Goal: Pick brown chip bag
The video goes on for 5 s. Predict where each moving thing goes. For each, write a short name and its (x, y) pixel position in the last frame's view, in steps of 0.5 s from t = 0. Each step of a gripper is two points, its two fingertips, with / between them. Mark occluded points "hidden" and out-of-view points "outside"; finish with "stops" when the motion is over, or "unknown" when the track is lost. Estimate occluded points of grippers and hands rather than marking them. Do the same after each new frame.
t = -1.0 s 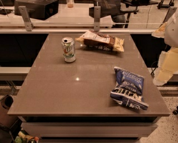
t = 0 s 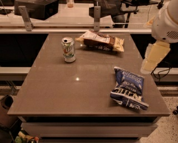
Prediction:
robot gripper with yellow fingers: (145, 72)/(145, 26) (130, 64)/(131, 22) (117, 57)/(120, 20) (110, 54)/(115, 21) (107, 53)/(113, 22) (106, 53)/(112, 23) (105, 52)/(111, 25) (103, 53)/(109, 28) (100, 54)/(107, 32) (99, 53)/(106, 34) (100, 47)/(103, 38)

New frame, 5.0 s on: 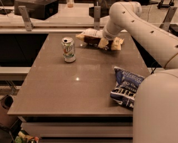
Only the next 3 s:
brown chip bag: (100, 40) (100, 39) (100, 39) (100, 37) (102, 32) (105, 25) (108, 18)
robot gripper with yellow fingers: (100, 47)/(103, 38) (100, 46)/(103, 39) (100, 46)/(103, 39) (101, 42)/(104, 36) (103, 37)/(106, 30) (107, 30)/(109, 23) (110, 23)/(112, 16)

